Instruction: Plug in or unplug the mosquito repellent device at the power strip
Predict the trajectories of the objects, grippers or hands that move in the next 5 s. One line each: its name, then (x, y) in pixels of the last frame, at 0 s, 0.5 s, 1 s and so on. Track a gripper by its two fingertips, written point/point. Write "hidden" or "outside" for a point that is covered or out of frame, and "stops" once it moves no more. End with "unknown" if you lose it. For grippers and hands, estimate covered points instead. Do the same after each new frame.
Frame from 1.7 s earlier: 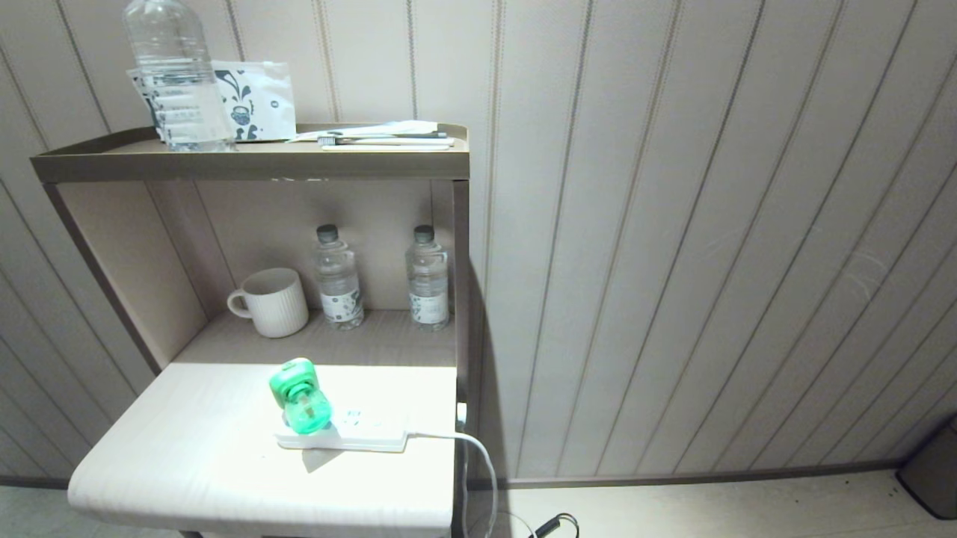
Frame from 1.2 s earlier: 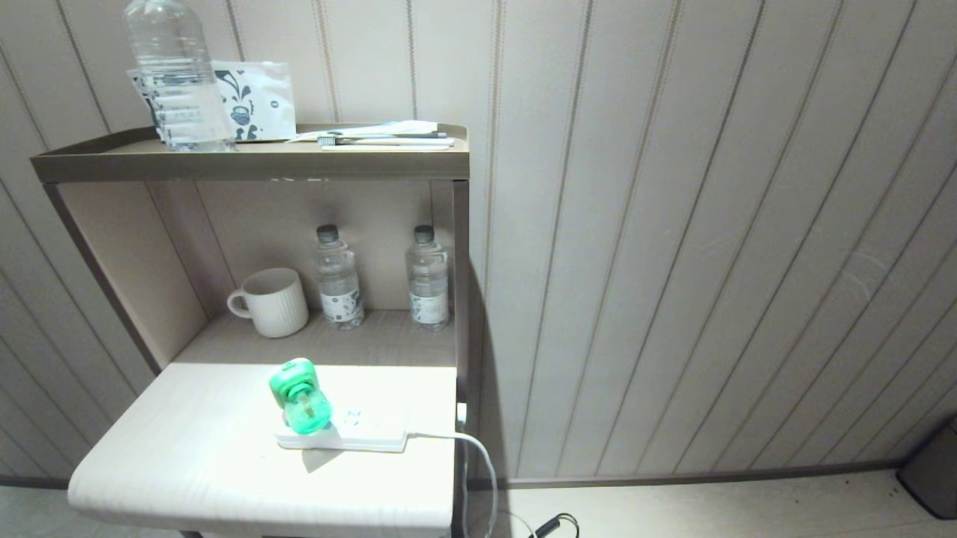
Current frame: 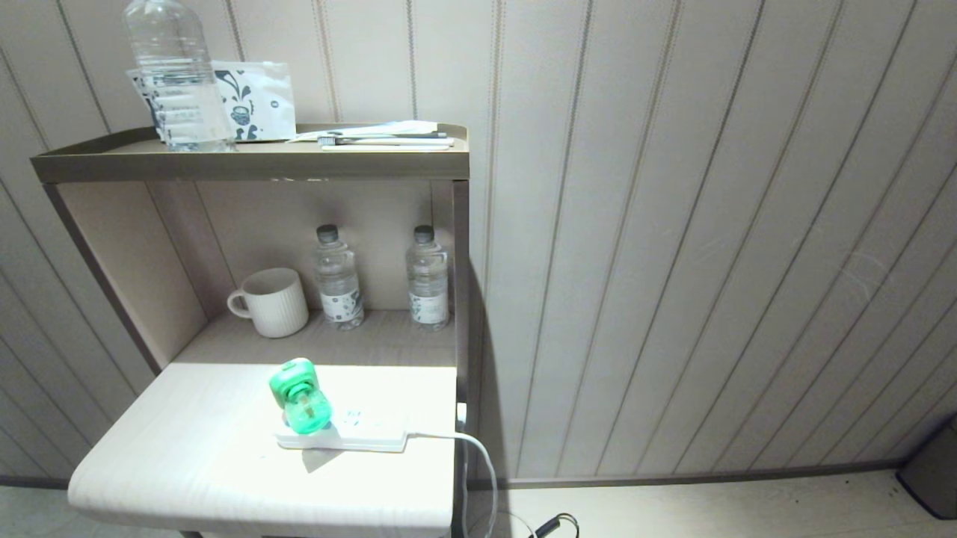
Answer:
robot's left gripper: outside outside outside (186, 340)/(188, 338) (263, 354)/(265, 352) (249, 375)/(301, 338) (243, 395)/(314, 344) (246, 402)/(321, 347) (259, 406)/(332, 352) (254, 408)/(328, 358) (256, 410)/(331, 363)

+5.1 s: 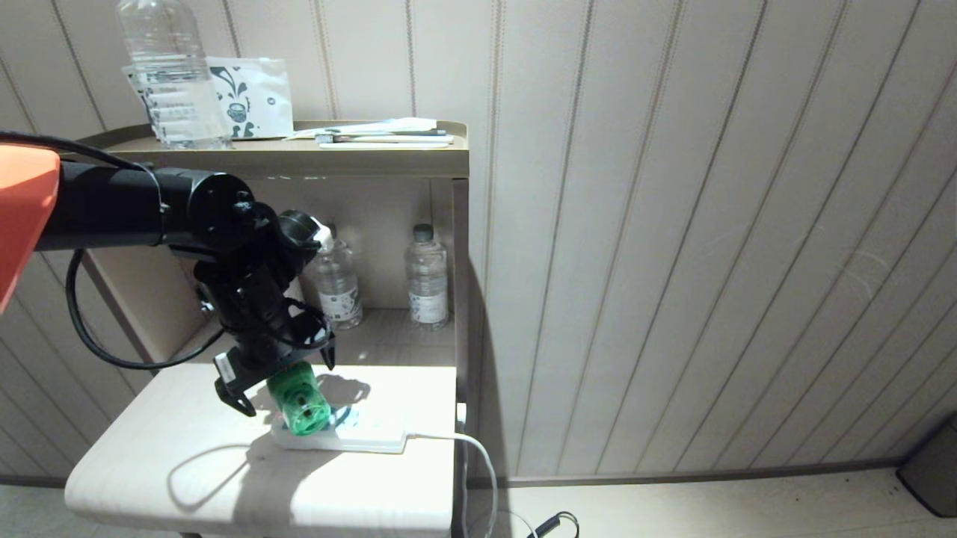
robot's left gripper: (258, 411)/(334, 364) (265, 413)/(341, 368) (284, 404)/(328, 378) (287, 404)/(326, 380) (286, 407)/(326, 383) (286, 406)/(326, 382) (290, 404)/(330, 380) stops
robot's right gripper: outside outside outside outside outside outside outside (746, 145)/(748, 146) (509, 340)/(512, 338) (444, 437)/(446, 435) (419, 468)/(421, 465)

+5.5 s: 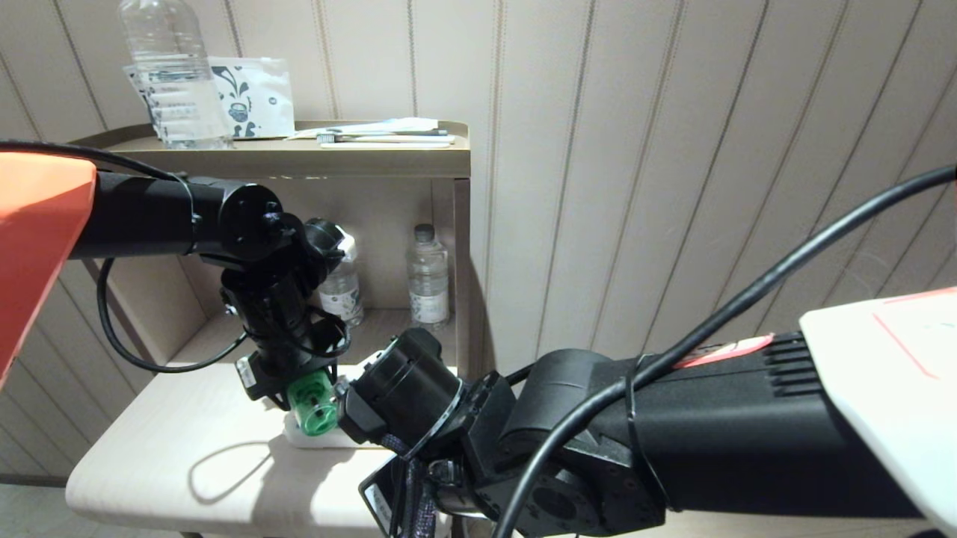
green mosquito repellent device: (313, 399) (313, 399) (314, 399) (314, 399) (314, 389) (310, 381) (309, 380) stops
white power strip: (353, 426) (353, 426) (354, 426) (354, 426) (354, 421) (351, 415) (349, 414) (346, 413) stops
robot's left gripper: (297, 406)/(336, 384) (296, 407)/(336, 385) (294, 407)/(333, 385) (295, 407)/(334, 385) (297, 395)/(335, 373) (292, 384)/(331, 362) (293, 382)/(331, 360) (291, 385)/(330, 364) (284, 379)/(324, 359) stops
robot's right gripper: (402, 480)/(405, 478) (389, 457)/(392, 455) (409, 420)/(412, 418) (413, 429)/(415, 427) (415, 440)/(417, 439) (417, 448)/(418, 446) (414, 448)/(416, 447) (414, 450)/(416, 449) (416, 458)/(418, 456) stops

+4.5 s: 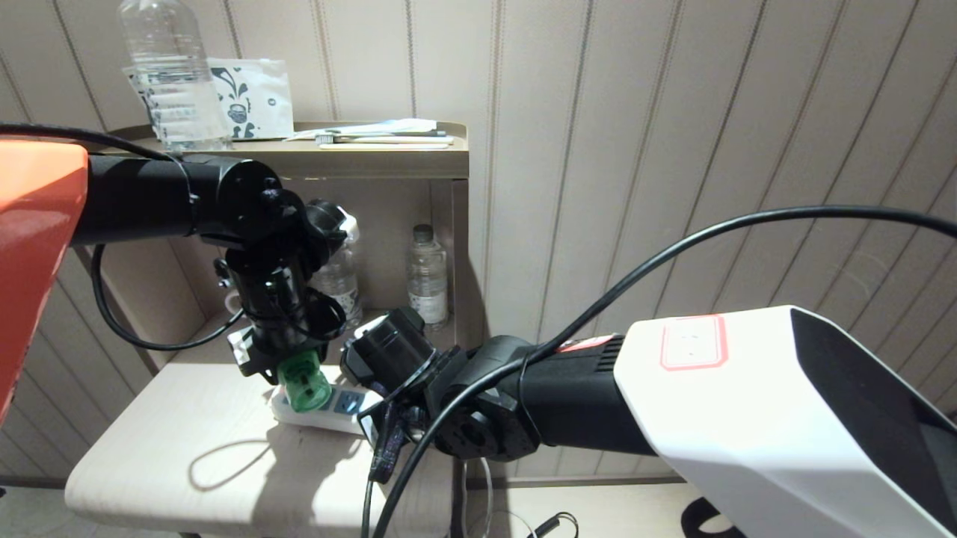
robot's left gripper: (279, 377)/(319, 357) (279, 382)/(319, 363) (283, 388)/(322, 369) (284, 387)/(323, 368) (285, 387)/(324, 368) (285, 387)/(324, 368) (291, 392)/(331, 371) (298, 387)/(337, 365) (299, 389)/(338, 367) (301, 377)/(339, 356) (300, 374)/(339, 352)
robot's right gripper: (415, 465)/(417, 463) (414, 462)/(416, 460) (407, 449)/(409, 447) (391, 432)/(393, 430) (381, 415)/(383, 413) (377, 408)/(379, 407) (378, 412)/(380, 410) (376, 410)/(378, 409) (378, 417)/(380, 416) (386, 437)/(388, 436) (389, 457)/(391, 455)

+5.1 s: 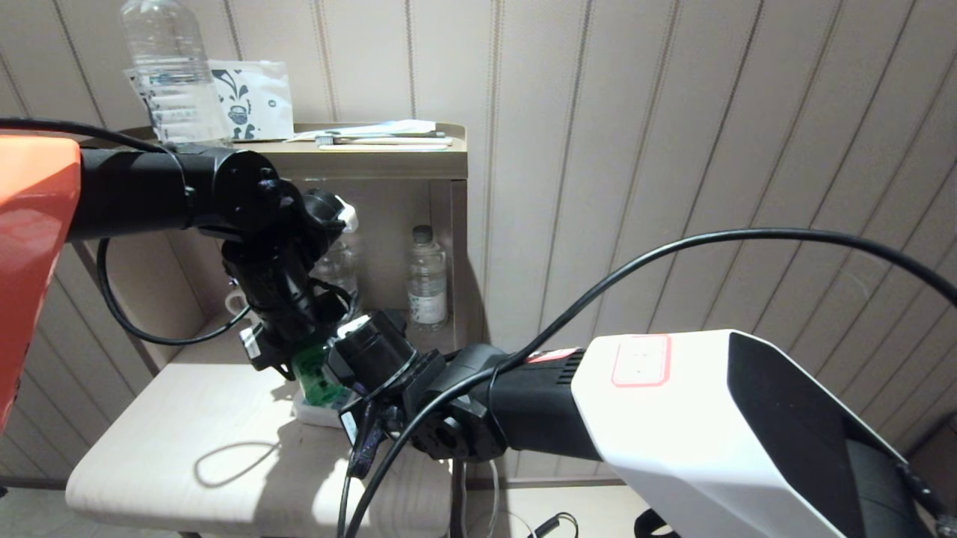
green mosquito repellent device: (318, 372) (306, 369) (282, 369) (248, 391) (201, 412) (192, 423) (194, 423) (195, 408) (196, 394) (171, 383) (136, 375)
robot's left gripper: (299, 373)/(338, 352) (281, 368)/(320, 347) (261, 367)/(303, 346) (233, 389)/(280, 367) (179, 405)/(235, 378) (181, 414)/(236, 386) (188, 411)/(241, 384) (197, 409)/(248, 383) (203, 381)/(249, 360) (170, 366)/(216, 349) (122, 358)/(171, 346)
robot's right gripper: (390, 459)/(392, 457) (386, 443)/(388, 442) (383, 379)/(385, 377) (435, 326)/(438, 324) (683, 326)/(686, 325) outside outside outside stops

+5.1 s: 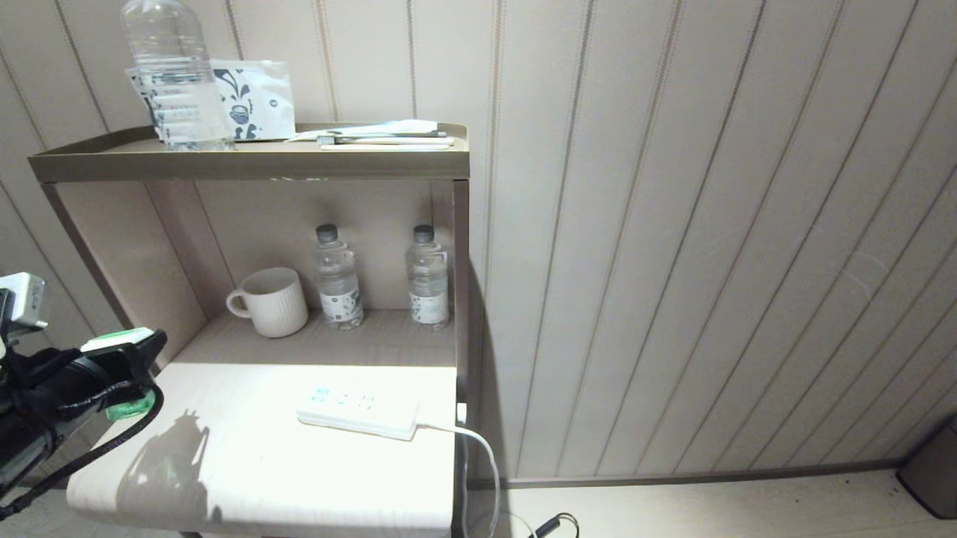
green mosquito repellent device: (127, 372) (136, 368) (145, 364) (152, 360) (150, 360) (150, 360) (165, 356) (209, 359) (211, 359) (207, 362) (202, 365)
white power strip: (357, 411) (357, 411) (357, 411) (344, 411) (279, 413) (227, 414) stops
robot's left gripper: (120, 346)/(168, 335) (130, 331)/(179, 323) (149, 337)/(198, 329) (136, 336)/(188, 327) (134, 337)/(186, 328) (132, 336)/(184, 327) (148, 331)/(197, 322) (194, 338)/(242, 330) (196, 340)/(244, 332) (189, 339)/(238, 331) (187, 346)/(236, 338)

